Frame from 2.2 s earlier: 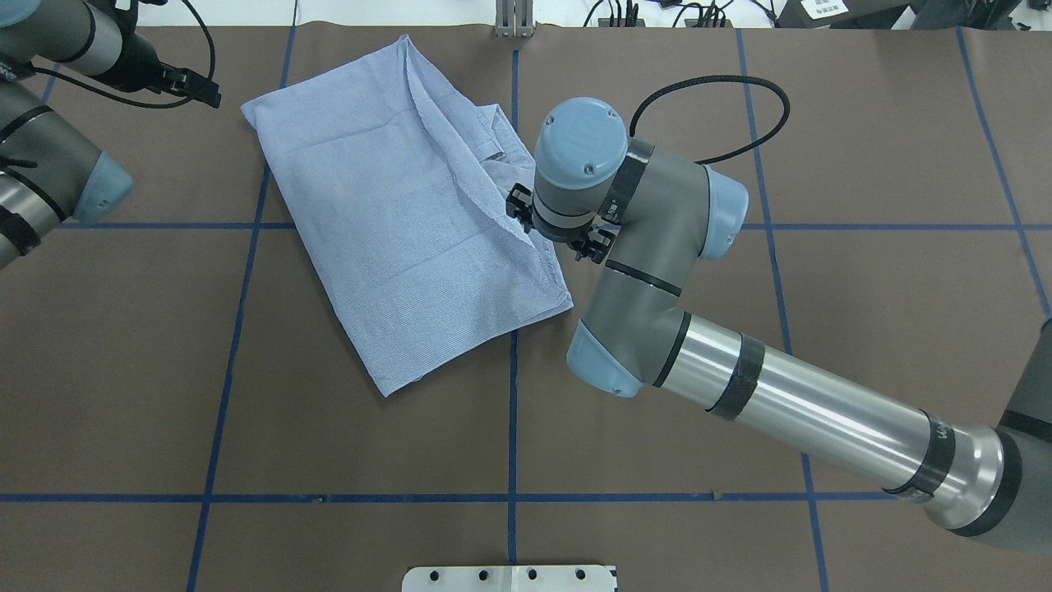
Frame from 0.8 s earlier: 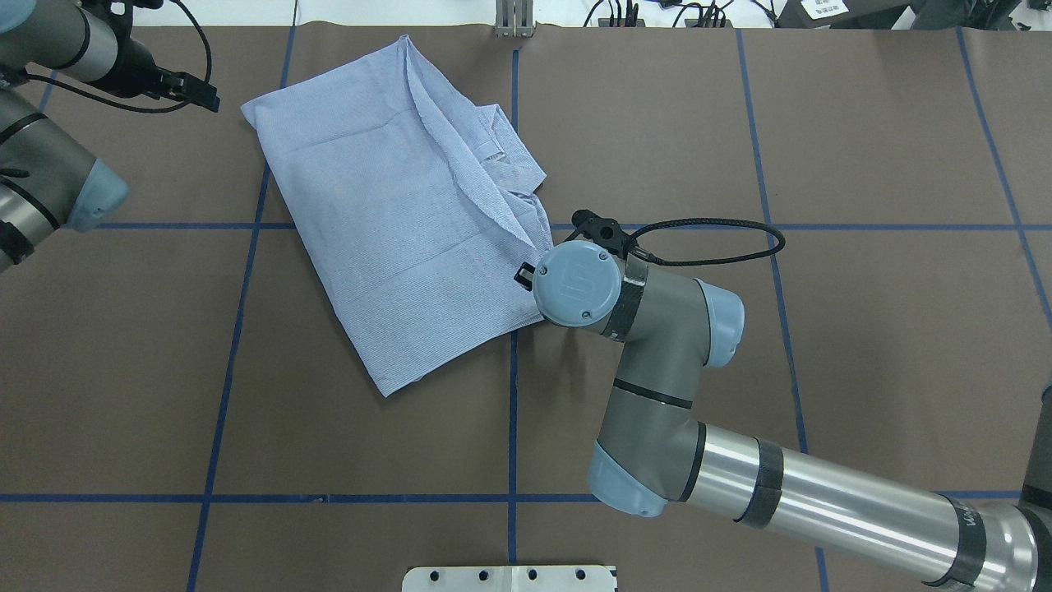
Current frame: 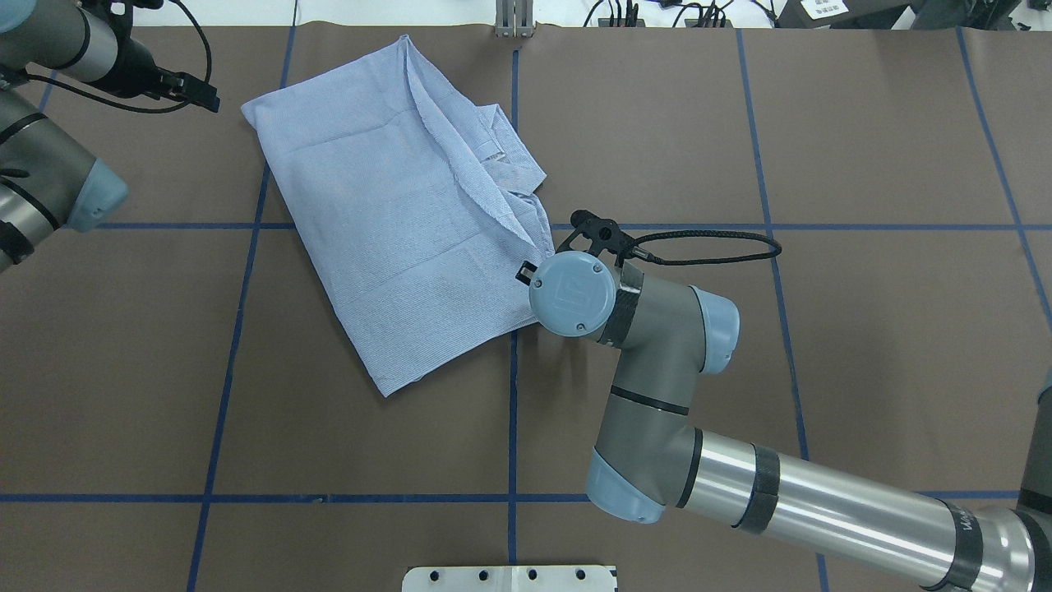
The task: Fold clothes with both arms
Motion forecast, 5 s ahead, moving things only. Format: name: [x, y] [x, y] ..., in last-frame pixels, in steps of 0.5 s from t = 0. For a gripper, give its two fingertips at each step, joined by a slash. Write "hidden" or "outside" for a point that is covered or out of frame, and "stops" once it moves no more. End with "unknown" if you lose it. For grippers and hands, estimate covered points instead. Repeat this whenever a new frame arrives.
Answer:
light blue shirt: [404, 212] [404, 212] [404, 212] [413, 223] [442, 261] [453, 278] stops
robot's left gripper: [165, 93]/[218, 106] [165, 93]/[218, 106] [164, 93]/[217, 106] [168, 96]/[221, 108] [217, 169]/[267, 171] [304, 362]/[357, 349] [361, 475]/[408, 443] [393, 491]/[428, 461] [394, 478]/[420, 455] [387, 469]/[414, 447] [392, 466]/[413, 449]
robot's right gripper: [549, 291]/[577, 307] [552, 295]/[573, 308] [558, 301]/[561, 303] [564, 306]/[565, 307] [582, 367]/[584, 368] [589, 393]/[590, 394] stops

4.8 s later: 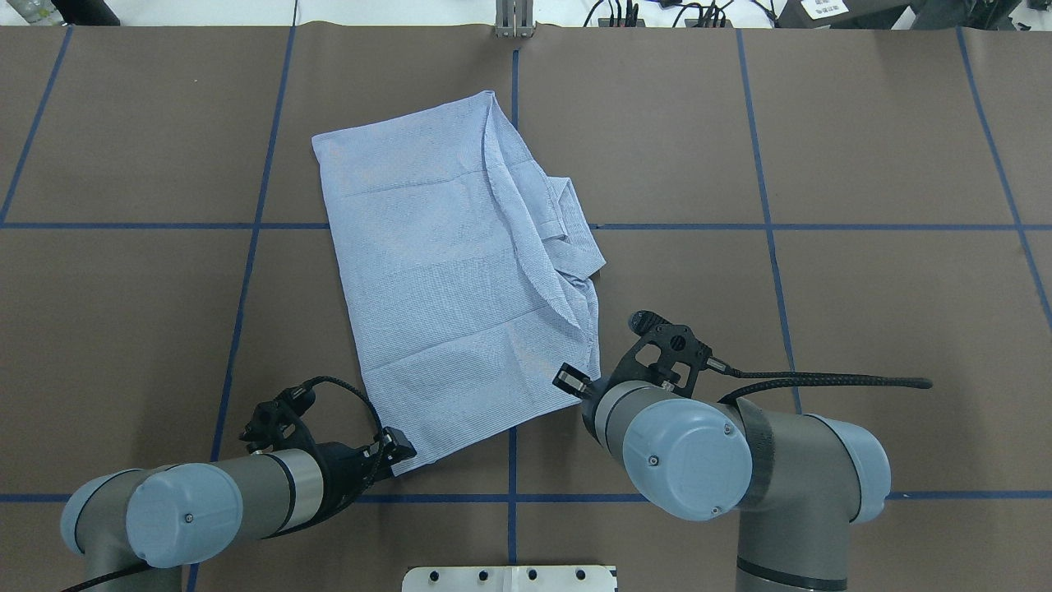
light blue shirt: [455, 281] [456, 282] [457, 283] [465, 290] [494, 329] [514, 366] [507, 331] [503, 309] [493, 289] [489, 271] [490, 262]
robot's left gripper: [388, 468]/[414, 447] [393, 464]/[411, 450] [397, 463]/[412, 451] [412, 462]/[413, 462] [429, 482]/[430, 481] [413, 498]/[413, 498] [403, 366]/[403, 366] [395, 264]/[396, 264] [394, 220]/[395, 220] [390, 193]/[391, 193] [380, 174]/[382, 174]
robot's right gripper: [588, 391]/[589, 391] [591, 390]/[593, 391] [591, 389]/[593, 390] [601, 391]/[602, 392] [643, 447]/[645, 447] [671, 480]/[673, 481] [631, 367]/[633, 368] [596, 265]/[597, 266] [570, 225]/[571, 226] [575, 205]/[576, 205] [583, 193]/[586, 194]

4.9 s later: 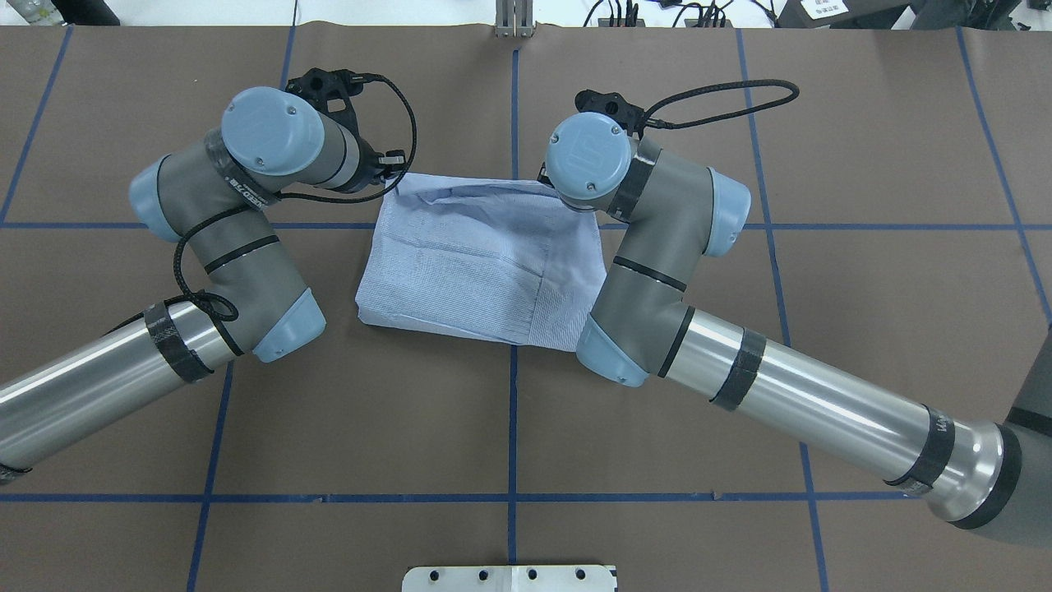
robot's left gripper: [382, 178]/[383, 177] [349, 156]/[382, 154] [225, 123]/[282, 137] [4, 101]/[60, 131] outside outside outside stops
robot's right gripper: [581, 196]/[583, 196] [579, 174]/[610, 183] [651, 130]/[713, 135] [850, 123]/[912, 111] [1050, 182]/outside outside outside outside stops

